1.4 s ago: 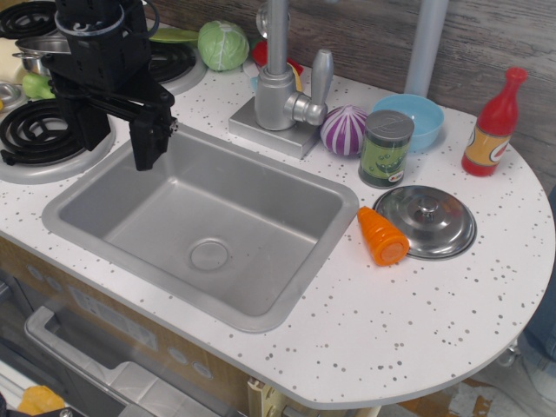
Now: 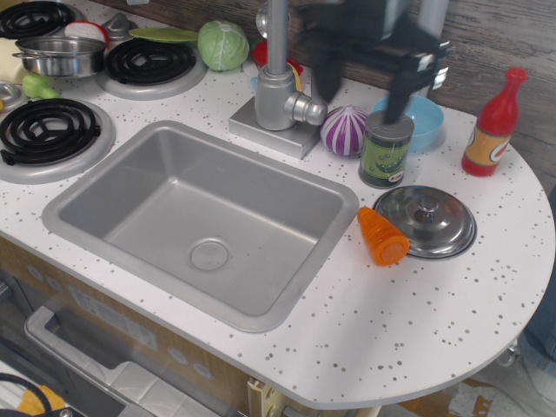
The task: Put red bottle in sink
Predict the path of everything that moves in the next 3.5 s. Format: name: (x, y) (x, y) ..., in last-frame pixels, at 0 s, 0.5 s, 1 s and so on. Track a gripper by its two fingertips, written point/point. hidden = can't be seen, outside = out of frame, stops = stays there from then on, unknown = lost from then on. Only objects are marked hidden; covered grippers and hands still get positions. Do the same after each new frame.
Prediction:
red toy bottle: (492, 132) (492, 132) (492, 132) (492, 132) (492, 132) (496, 133) (491, 137) (459, 103)
black gripper: (327, 102)/(391, 123) (413, 83)/(474, 106) (453, 78)/(515, 100) (479, 95)/(536, 114) (489, 94)/(543, 112) (496, 97)/(533, 110) (496, 98)/(524, 108) (470, 56)/(499, 68)

